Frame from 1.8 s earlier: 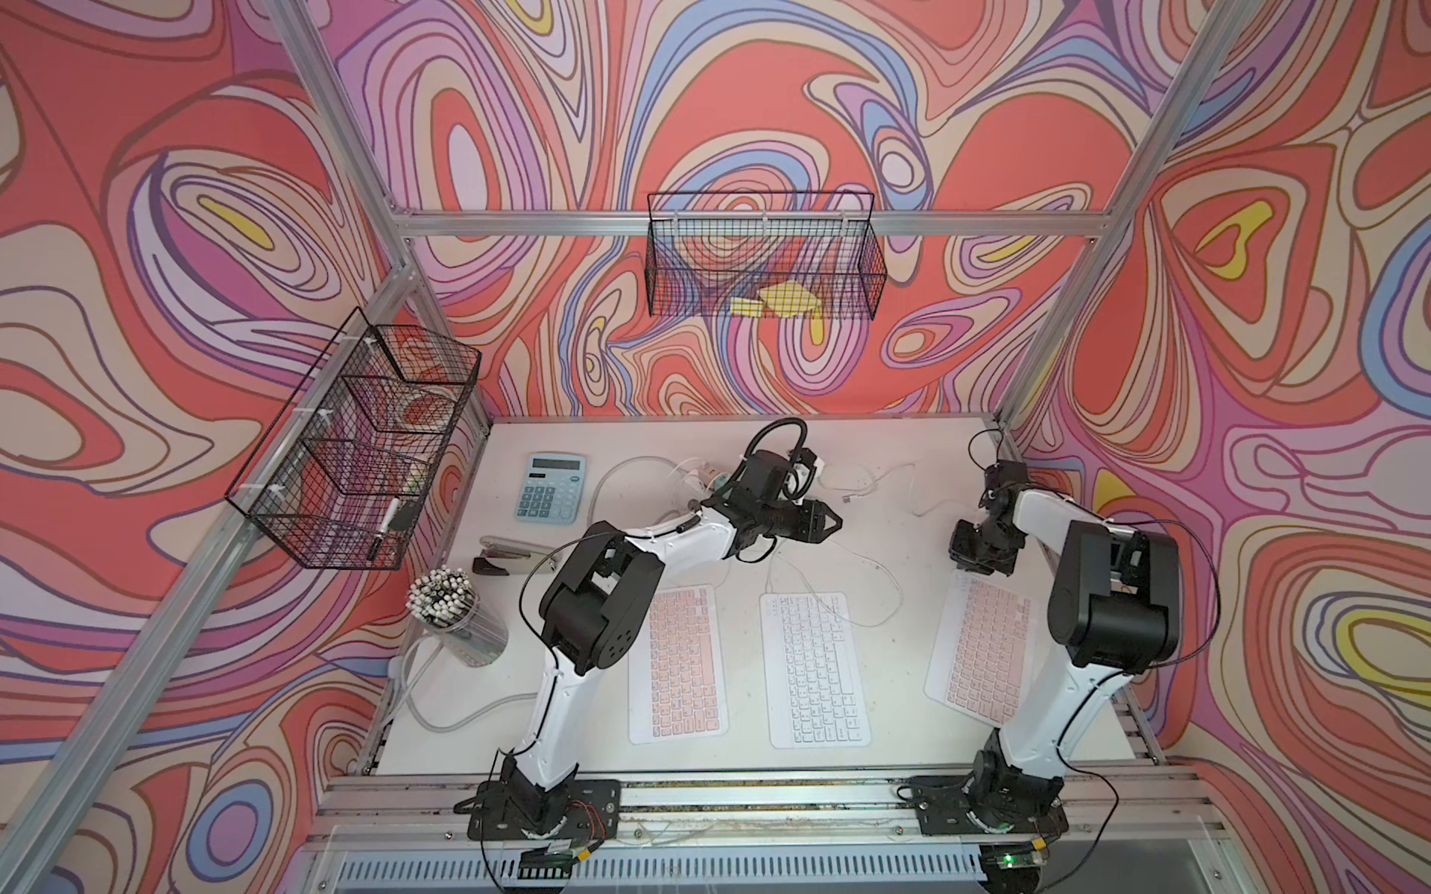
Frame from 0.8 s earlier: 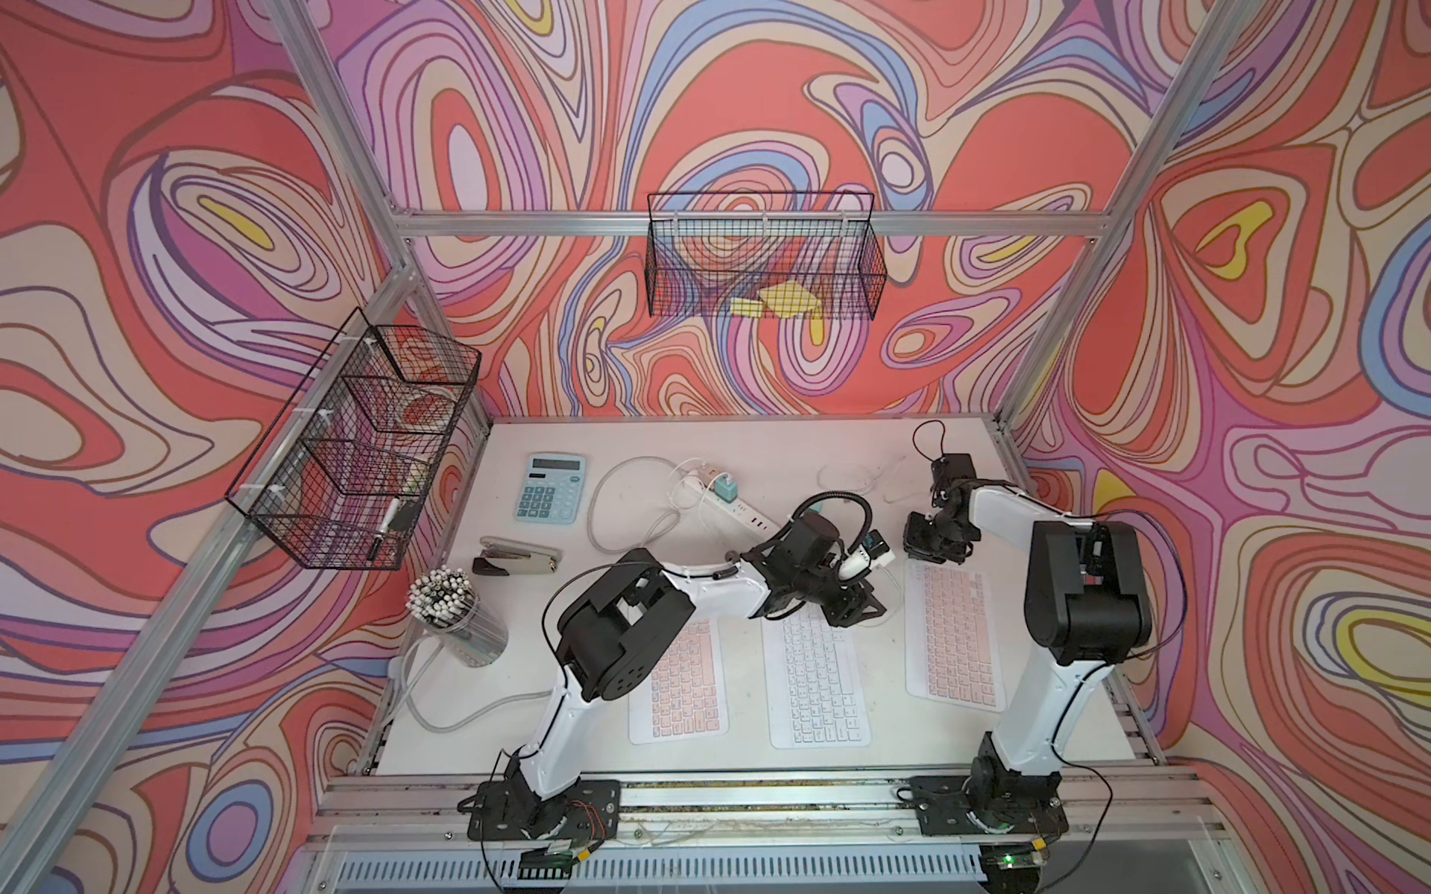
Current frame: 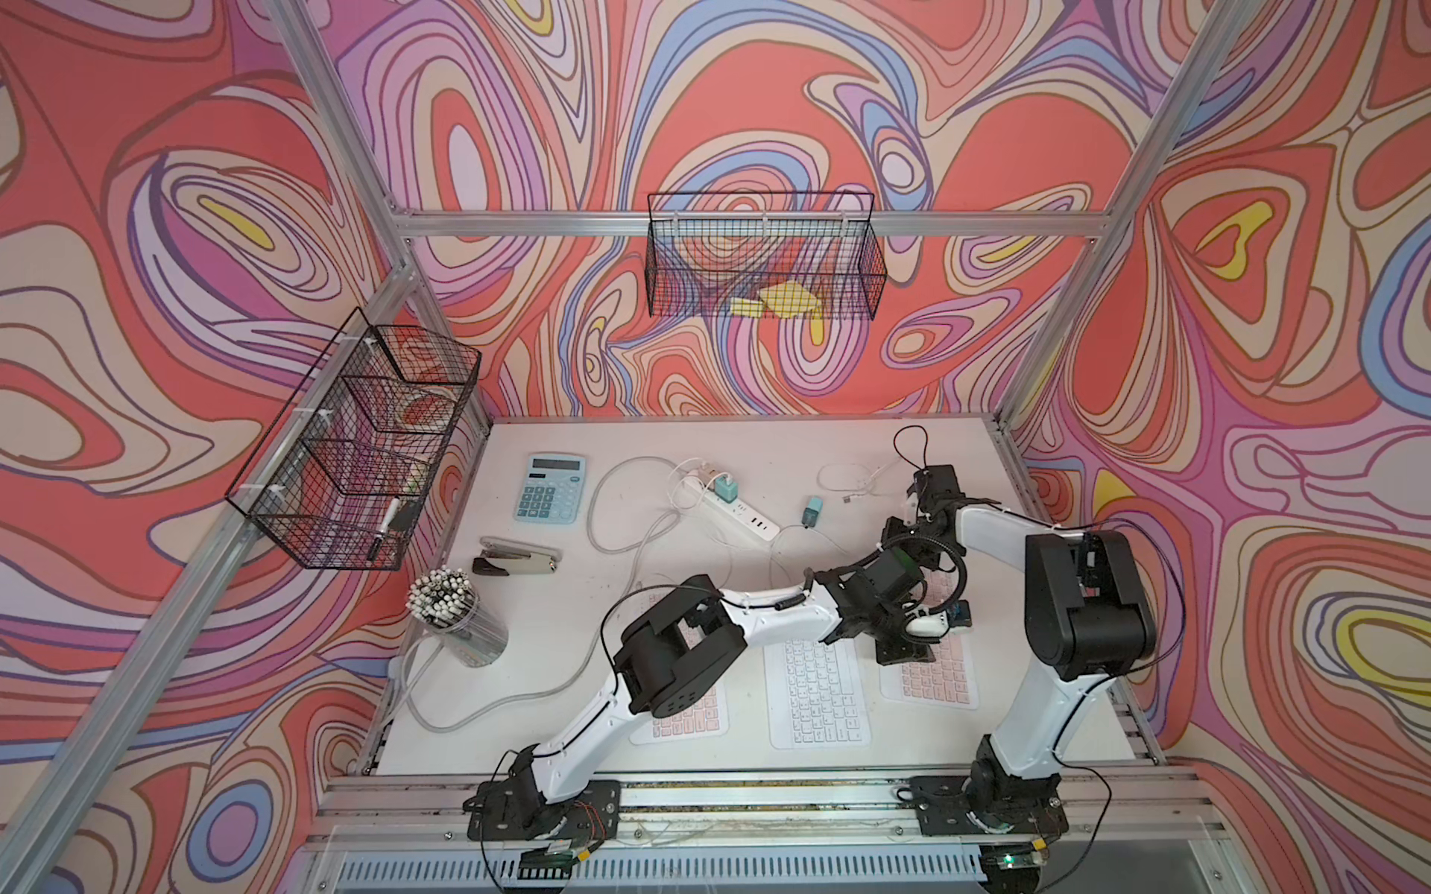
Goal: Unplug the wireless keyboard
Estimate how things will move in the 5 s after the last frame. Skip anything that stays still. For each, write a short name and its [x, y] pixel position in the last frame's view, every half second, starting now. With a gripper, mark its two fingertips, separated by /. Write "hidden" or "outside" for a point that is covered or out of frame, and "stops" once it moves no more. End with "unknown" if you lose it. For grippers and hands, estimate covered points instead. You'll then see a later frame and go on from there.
robot's left gripper: [931, 636]/[934, 660] [924, 640]/[927, 663] [923, 641]/[927, 663] [925, 641]/[931, 661] [925, 638]/[931, 658] [925, 623]/[933, 643] [879, 559]/[892, 575] [780, 545]/[798, 554] [724, 543]/[743, 545] [681, 531]/[699, 527] [677, 520]/[694, 514]
robot's right gripper: [881, 557]/[885, 558] [878, 557]/[883, 558] [878, 555]/[883, 557] [882, 545]/[887, 547] [906, 541]/[915, 544] [923, 540]/[943, 547] [918, 526]/[936, 534] [872, 515]/[887, 518] [805, 538]/[819, 536] [762, 517]/[774, 513] [734, 502]/[745, 495]

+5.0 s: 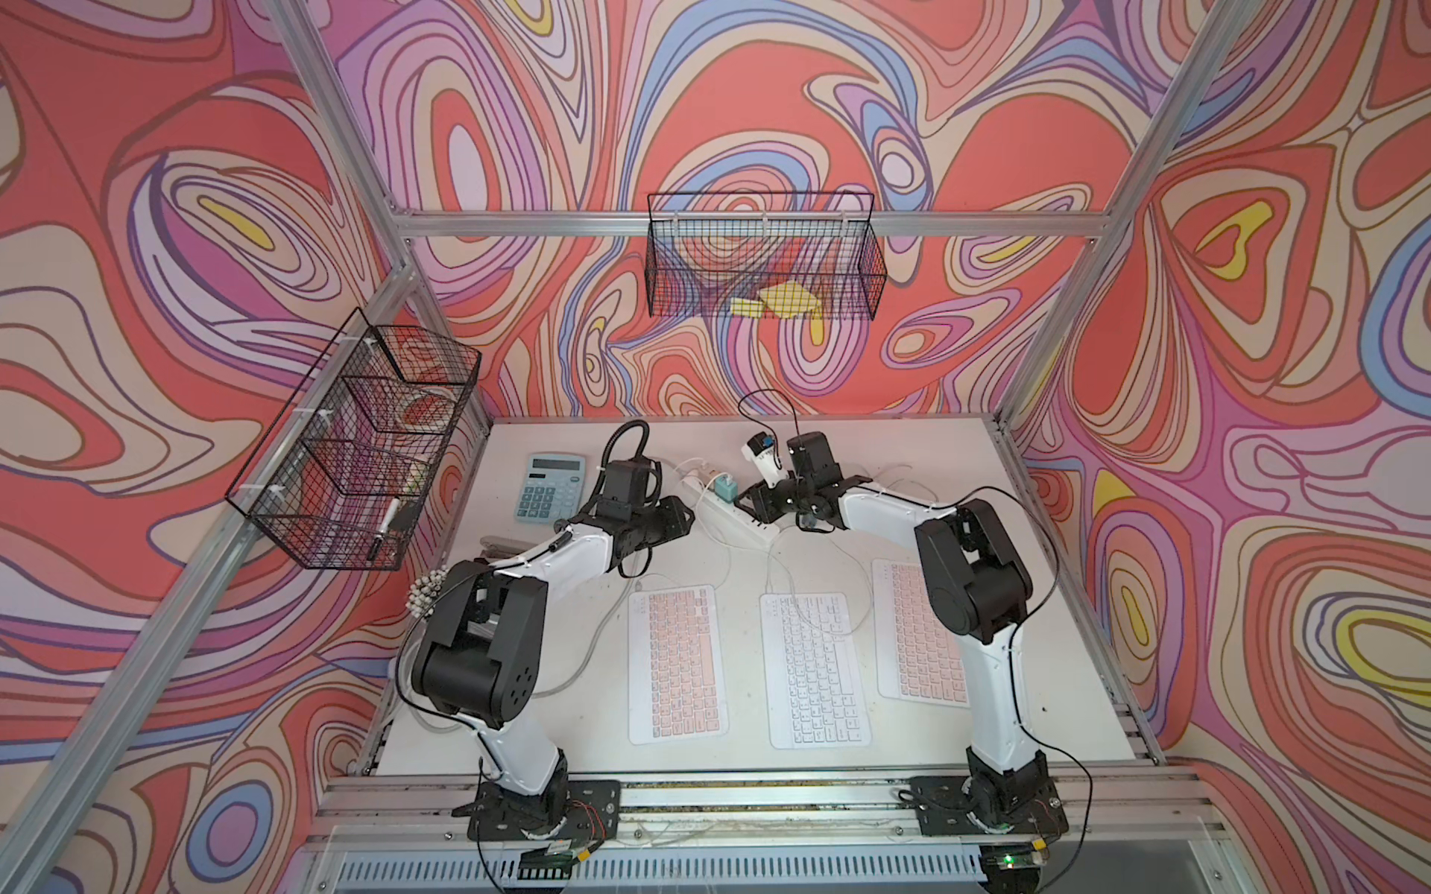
robot's left gripper: [677, 521]/[694, 514] [674, 512]/[690, 505] [677, 516]/[693, 508] [685, 516]/[699, 508] [685, 521]/[699, 512] [700, 514]/[712, 503] stops

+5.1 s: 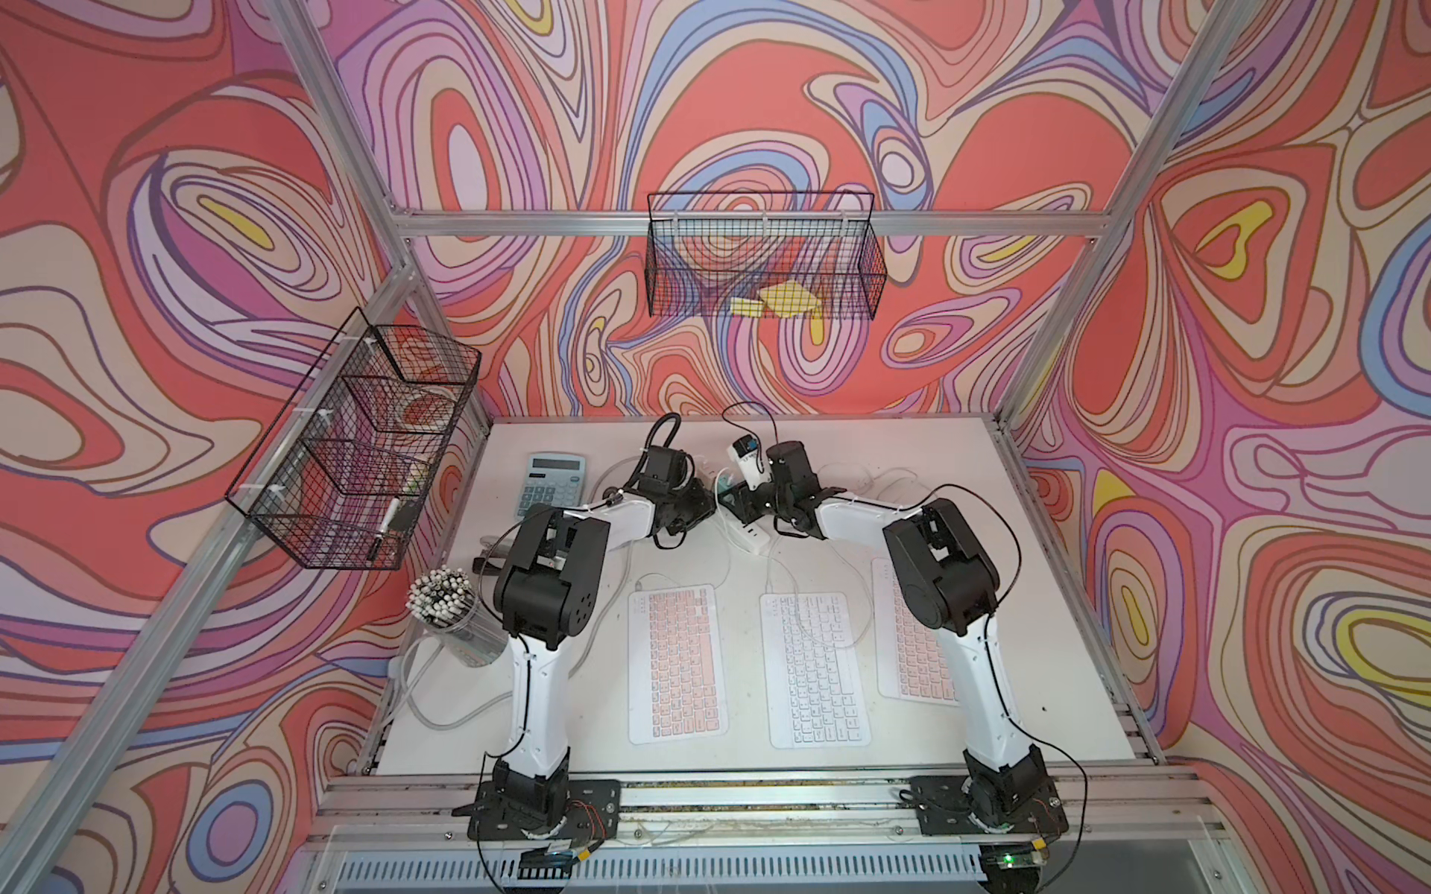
teal charger: [727, 485] [720, 486] [719, 487] [725, 489] [727, 490] [728, 487] [724, 487] [718, 487] [730, 485] [742, 483] [755, 479]
robot's left gripper: [707, 512]/[716, 506] [705, 513]/[715, 507] [703, 514]/[713, 507] [705, 513]/[715, 506] [707, 517]/[716, 510] [708, 513]/[717, 506] [705, 514]/[714, 508] [706, 514]/[714, 507] [706, 513]/[714, 506] [697, 512]/[707, 505] [710, 480]/[724, 471]
robot's right gripper: [716, 497]/[725, 493] [712, 501]/[722, 494] [710, 503]/[720, 494] [715, 501]/[725, 496] [715, 505]/[725, 497] [720, 498]/[729, 495] [712, 504]/[722, 496] [711, 501]/[721, 492] [720, 502]/[729, 497] [737, 496]/[745, 492] [757, 488]/[763, 485]

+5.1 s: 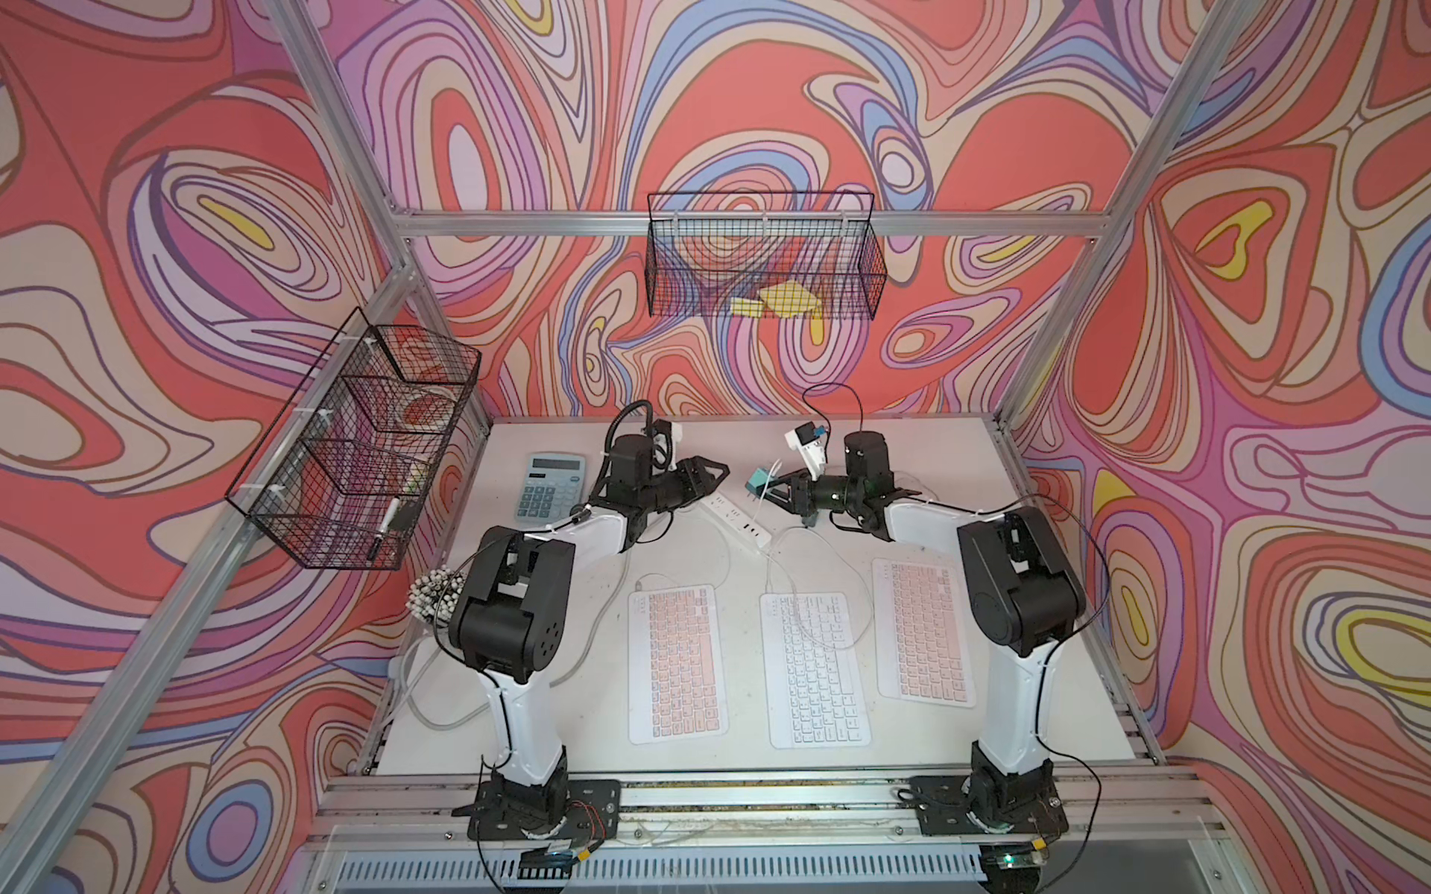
teal charger: [758, 478] [756, 484] [756, 486] [755, 488] [754, 489] [750, 491] [736, 497] [741, 512] stops
robot's left gripper: [716, 477]/[729, 469] [735, 481]/[747, 479] [747, 486]/[757, 485] [758, 483]/[763, 483] [767, 486]/[770, 487] [760, 484]/[764, 484] [742, 488]/[751, 491] [743, 504]/[754, 509] [738, 505]/[749, 511] stops

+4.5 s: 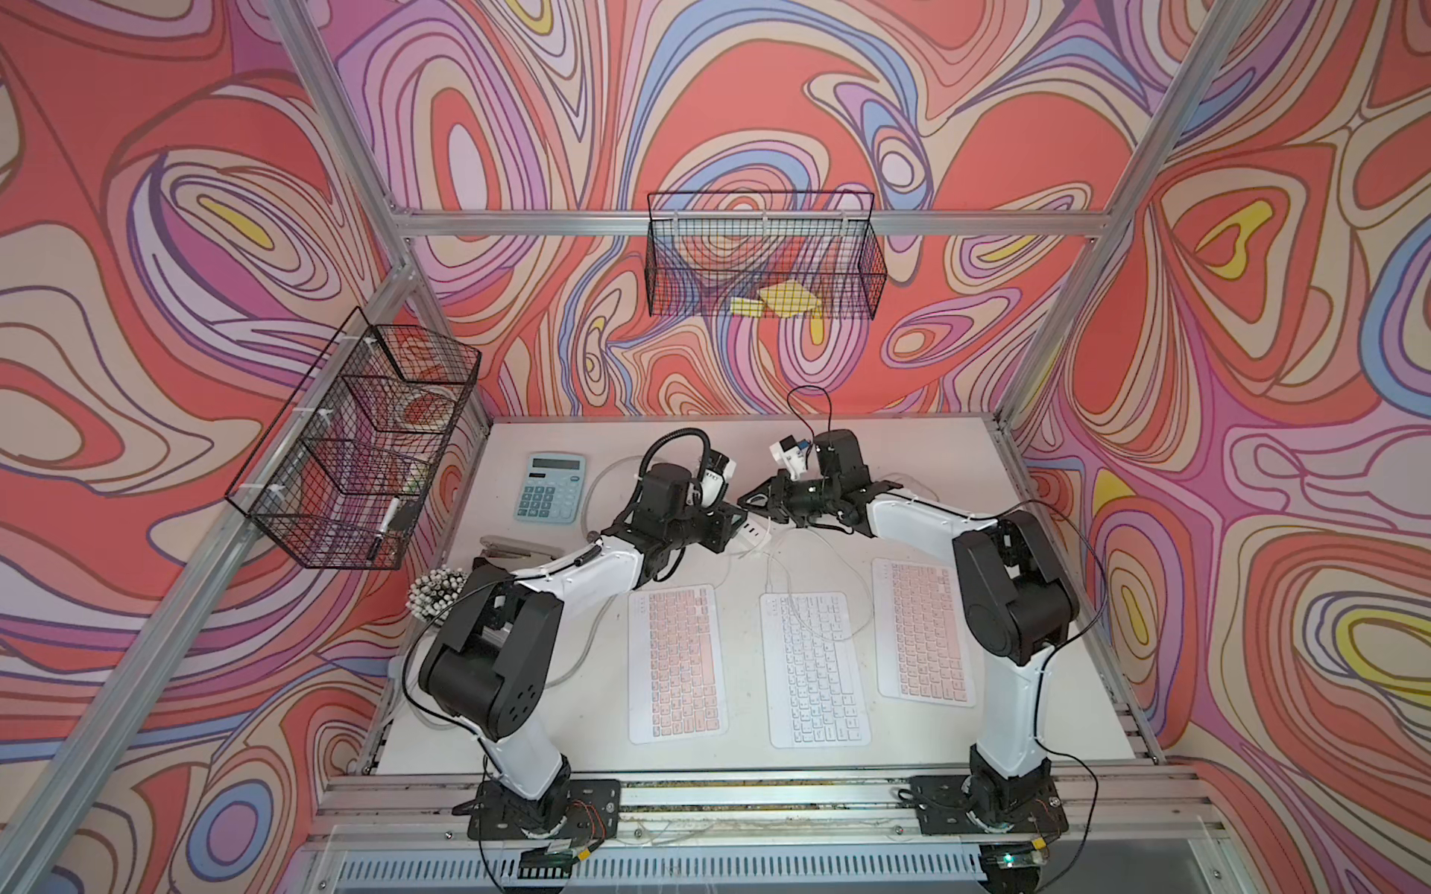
teal charger: [733, 519] [733, 510] [733, 501] [733, 494] hidden hidden hidden [778, 501] stops
robot's left gripper: [735, 508]/[746, 514] [735, 513]/[746, 519] [725, 511]/[736, 516] [736, 482]/[748, 486] [753, 487]/[764, 488] [779, 489]/[790, 489] [776, 491]/[789, 491] [769, 490]/[792, 492] [746, 482]/[772, 487] [696, 554]/[721, 557] [688, 578]/[713, 579]
robot's right gripper: [739, 502]/[741, 504] [743, 506]/[745, 508] [789, 492]/[791, 494] [794, 510]/[796, 511] [797, 554]/[800, 555] [798, 563]/[801, 564] [799, 563]/[804, 565] [802, 561]/[813, 564] [791, 549]/[804, 549] [750, 596]/[763, 593] [749, 598]/[762, 596]

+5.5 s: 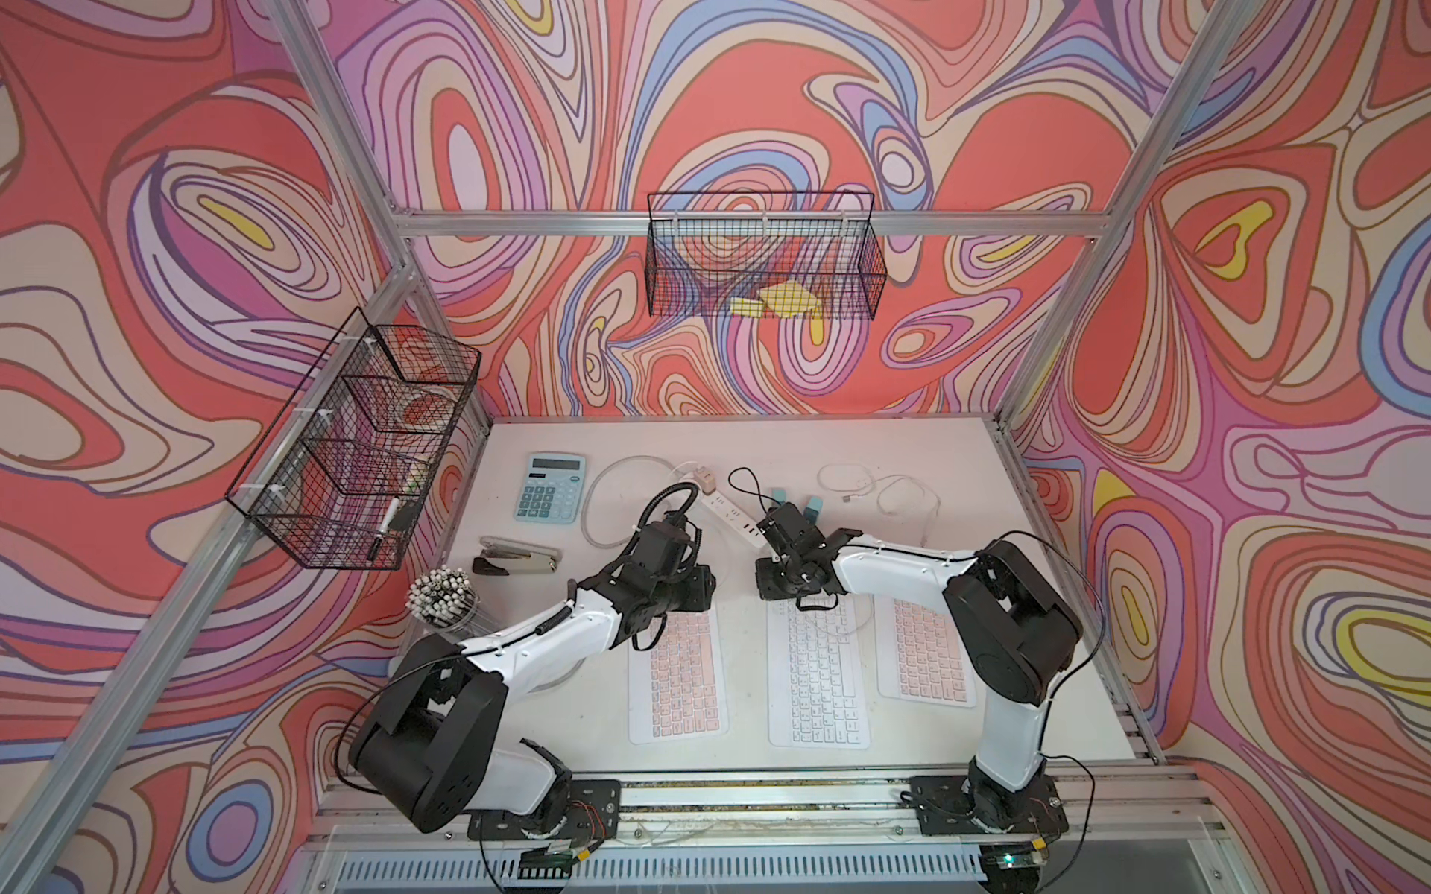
robot's left gripper: [690, 581]/[715, 581] [689, 589]/[713, 589] [689, 593]/[713, 594] [706, 596]/[727, 600] [738, 628]/[754, 640] [778, 663]/[788, 687] [797, 671]/[804, 695] stops

